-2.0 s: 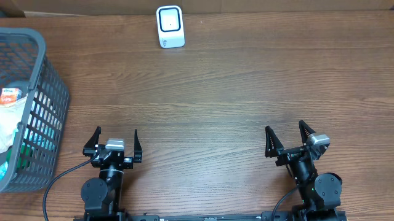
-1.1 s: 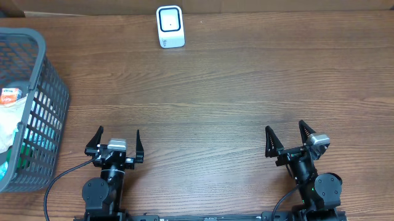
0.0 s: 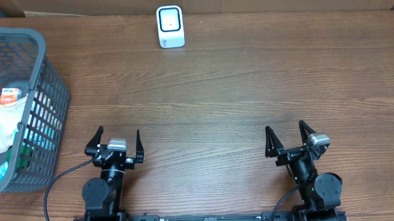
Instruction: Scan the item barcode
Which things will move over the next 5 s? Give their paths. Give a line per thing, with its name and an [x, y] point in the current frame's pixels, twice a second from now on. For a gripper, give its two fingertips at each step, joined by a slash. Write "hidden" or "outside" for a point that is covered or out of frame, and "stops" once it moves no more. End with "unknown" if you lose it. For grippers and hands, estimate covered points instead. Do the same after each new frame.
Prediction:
robot's left gripper: [102, 127]/[136, 130] [102, 127]/[136, 130] [102, 127]/[136, 130] [100, 126]/[135, 128] [96, 124]/[132, 125] [83, 98]/[123, 99] [102, 82]/[139, 82] [29, 90]/[59, 62] outside [12, 171]/[22, 137] [21, 174]/[30, 150]

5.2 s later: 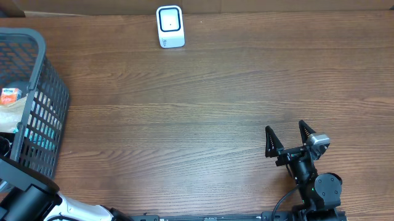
green-lidded jar: hidden hidden hidden [151, 73] [182, 105] [186, 113] stops
robot's left gripper: [22, 170]/[28, 154] outside [31, 55]/[51, 40] [145, 82]/[165, 78] [173, 108]/[190, 106] [173, 115]/[195, 114] [173, 83]/[198, 81] [91, 60]/[119, 47] outside/[4, 67] outside/[12, 106] [27, 153]/[38, 127]

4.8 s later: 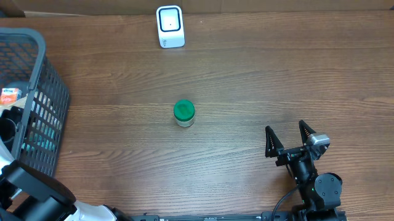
teal wipes packet: [35, 138] [33, 138] [31, 138] [9, 90] [95, 69] [143, 100] [149, 114] stops
robot's left gripper: [22, 150]/[34, 123] [32, 155]/[42, 130] [39, 153]/[44, 140] outside [94, 71]/[111, 64] [140, 106]/[156, 104] [135, 107]/[164, 104] [11, 87]/[44, 56] outside [19, 148]/[26, 117] [26, 142]/[31, 114]

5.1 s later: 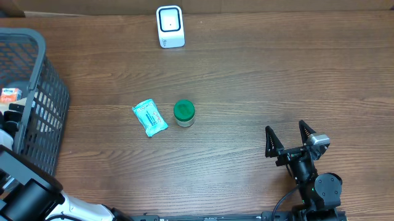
green-lidded jar: [184, 113] [184, 113] [184, 113] [184, 113] [184, 113] [184, 113] [190, 114] [201, 115] stops
teal wipes packet: [150, 117] [150, 117] [150, 117] [150, 117] [150, 117] [150, 117] [161, 119] [181, 123] [185, 124] stops
cream plastic pouch: [22, 120] [25, 111] [17, 90] [43, 72] [97, 60] [120, 98] [143, 113] [165, 111] [157, 114] [151, 115] [151, 115]
robot's left gripper: [25, 138]/[30, 110] [35, 111]/[35, 111] [28, 102]/[28, 102] outside [102, 78]/[102, 78] [120, 108]/[120, 108] [132, 113]/[132, 113] [160, 112]/[160, 112] [141, 114]/[142, 114] [121, 100]/[151, 96] [100, 61]/[137, 56]

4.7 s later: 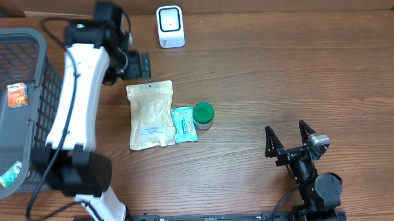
robot's left gripper: [114, 76]/[147, 72] [96, 64]/[135, 59] [88, 65]/[127, 58] [88, 66]/[127, 59] [89, 63]/[127, 57] [60, 51]/[102, 40] outside outside [4, 177]/[18, 153] [1, 178]/[14, 160] [12, 176]/[19, 167]

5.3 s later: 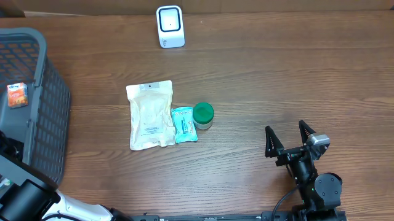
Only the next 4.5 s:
small teal tissue pack: [10, 174] hidden hidden [174, 84] [192, 94] stops
robot's left gripper: [18, 170]/[19, 169] outside [116, 51]/[117, 50] [183, 82]/[184, 82] [175, 86]/[192, 87] [41, 38]/[62, 25] outside outside/[19, 89] [8, 100]/[30, 93] [22, 99]/[23, 99]

